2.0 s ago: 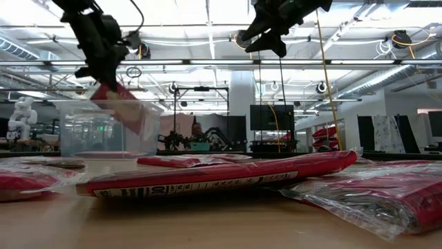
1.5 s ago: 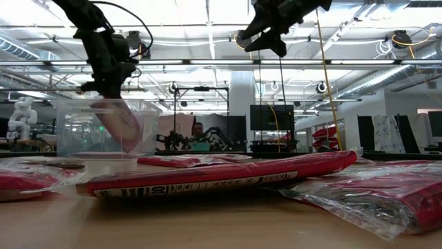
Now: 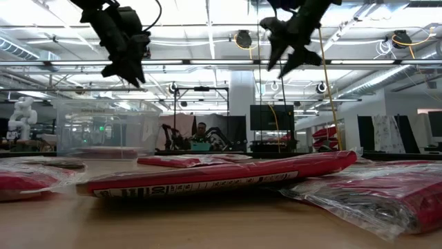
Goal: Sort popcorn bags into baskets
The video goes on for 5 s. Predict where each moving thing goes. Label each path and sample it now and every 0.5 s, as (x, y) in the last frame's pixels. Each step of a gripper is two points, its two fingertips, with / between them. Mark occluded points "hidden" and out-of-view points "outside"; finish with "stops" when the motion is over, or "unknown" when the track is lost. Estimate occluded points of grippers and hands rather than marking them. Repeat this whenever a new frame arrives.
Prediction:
red popcorn bag: (217, 158) (217, 158) (217, 158) (217, 158) (215, 157) (210, 148) (208, 122) (215, 86) (220, 58) (218, 49) (216, 44)
robot's left gripper: (140, 86)/(145, 82) (163, 75)/(167, 69) (169, 69)/(173, 62) (172, 64)/(175, 57) (172, 64)/(175, 57) (172, 66)/(175, 59) (178, 64)/(182, 56) (182, 60)/(187, 47) (196, 38)/(198, 18) (199, 37)/(199, 17) (200, 44)/(200, 30)
robot's right gripper: (271, 71)/(280, 78) (277, 89)/(288, 96) (247, 122)/(258, 131) (237, 148)/(254, 162) (233, 151)/(243, 159) (230, 142)/(230, 142) (231, 107)/(231, 107) (241, 68)/(241, 68) (250, 38)/(250, 38) (246, 33)/(246, 33) (245, 29)/(245, 29)

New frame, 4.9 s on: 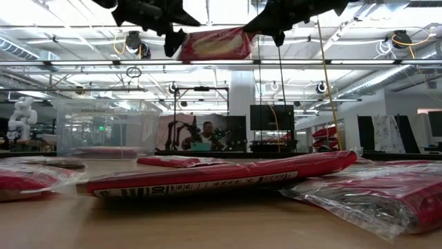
red popcorn bag: (216, 45) (215, 42) (210, 42) (181, 50) (155, 68) (135, 82) (122, 86) (116, 109) (116, 123) (119, 134) (112, 140)
robot's left gripper: (200, 40)/(199, 25) (202, 40)/(202, 34) (196, 38)/(196, 34) (170, 44)/(170, 41) (145, 59)/(146, 57) (127, 71)/(128, 69) (116, 72)/(118, 70) (115, 95)/(118, 94) (112, 106)/(115, 105) (109, 107)/(118, 105) (114, 106)/(123, 103)
robot's right gripper: (245, 29)/(245, 29) (244, 27)/(244, 27) (243, 26)/(244, 30) (244, 30)/(248, 38) (244, 30)/(247, 38) (244, 31)/(248, 39) (244, 31)/(248, 39) (244, 31)/(248, 39) (244, 31)/(248, 39) (244, 32)/(248, 39) (246, 36)/(251, 45)

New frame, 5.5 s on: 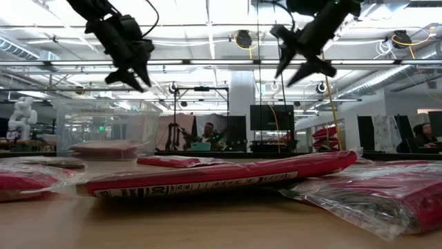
red popcorn bag: (354, 163) (354, 163) (354, 163) (354, 163) (352, 163) (350, 163) (348, 163) (331, 153) (305, 136) (279, 120) (267, 89)
robot's left gripper: (144, 91)/(151, 86) (166, 81)/(171, 74) (171, 78)/(177, 70) (175, 77)/(180, 69) (175, 77)/(181, 69) (175, 77)/(181, 69) (175, 77)/(181, 70) (175, 77)/(181, 69) (187, 67)/(190, 60) (211, 55)/(212, 42) (227, 53)/(227, 38)
robot's right gripper: (277, 78)/(288, 85) (316, 93)/(331, 100) (337, 127)/(333, 128) (349, 151)/(343, 145) (353, 161)/(350, 157) (342, 158)/(340, 152) (339, 167)/(337, 161) (328, 159)/(328, 159) (302, 132)/(302, 132) (276, 87)/(276, 87) (265, 48)/(265, 48)

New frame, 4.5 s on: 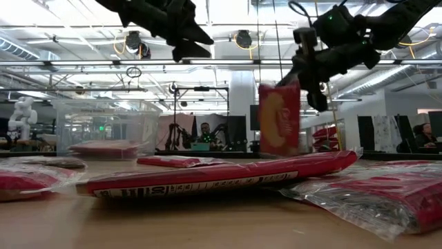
red popcorn bag: (279, 120) (267, 89) (259, 68) (259, 59) (258, 50) (244, 33) (235, 14) (235, 2) (233, 1) (230, 3) (223, 12)
robot's left gripper: (211, 55)/(212, 42) (227, 53)/(227, 38) (233, 41)/(233, 23) (247, 46)/(245, 28) (250, 38)/(249, 35) (236, 24)/(236, 23) (217, 2)/(217, 1) outside outside (207, 1)/outside outside
robot's right gripper: (276, 87)/(276, 87) (265, 48)/(265, 48) (263, 31)/(263, 31) (263, 23)/(263, 23) (262, 24)/(262, 24) (275, 16)/(275, 26) outside/(263, 13) outside/(250, 10) outside outside (248, 14)/(248, 14)

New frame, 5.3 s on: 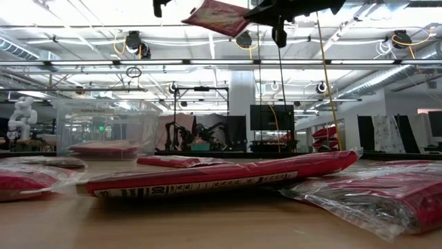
red popcorn bag: (218, 17) (209, 26) (202, 35) (203, 40) (200, 45) (177, 57) (146, 70) (117, 80) (117, 103) (115, 119) (109, 132)
robot's left gripper: outside (194, 12)/outside (193, 27)/(193, 13) (190, 31)/(189, 24) (188, 34)/(188, 33) (164, 43)/(164, 43) (137, 52)/(137, 52) (113, 62)/(113, 62) (115, 85)/(115, 85) (114, 99)/(116, 98) (111, 101)/(113, 100)
robot's right gripper: (245, 17)/(245, 17) (234, 27)/(234, 27) (237, 33)/(237, 33) (241, 38)/(241, 38) (240, 39)/(240, 42) (244, 49)/(247, 57) (244, 49)/(247, 57) (246, 53)/(250, 61) stops

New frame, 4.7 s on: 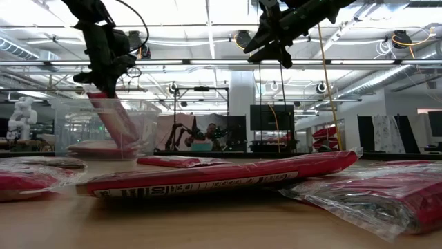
red popcorn bag: (114, 122) (105, 140) stops
red popcorn bag: (215, 176) (215, 176) (215, 176) (215, 176) (215, 176) (215, 176) (215, 176) (215, 176) (214, 176) (188, 174) (185, 158)
robot's left gripper: (111, 100)/(113, 99) (108, 101)/(114, 100) (112, 99)/(120, 95) (130, 74)/(134, 70) (140, 57)/(142, 50) (137, 59)/(139, 51) (127, 61)/(129, 53) (133, 47)/(135, 36) (135, 51)/(138, 41) (135, 51)/(138, 42) (160, 45)/(163, 33)
robot's right gripper: (246, 52)/(249, 60) (246, 52)/(249, 60) (246, 53)/(250, 61) (260, 65)/(266, 73) (258, 59)/(264, 70) (280, 50)/(285, 74) (294, 68)/(316, 101) (283, 101)/(311, 143) (266, 131)/(292, 174) (258, 153)/(259, 155) (235, 119)/(235, 119)

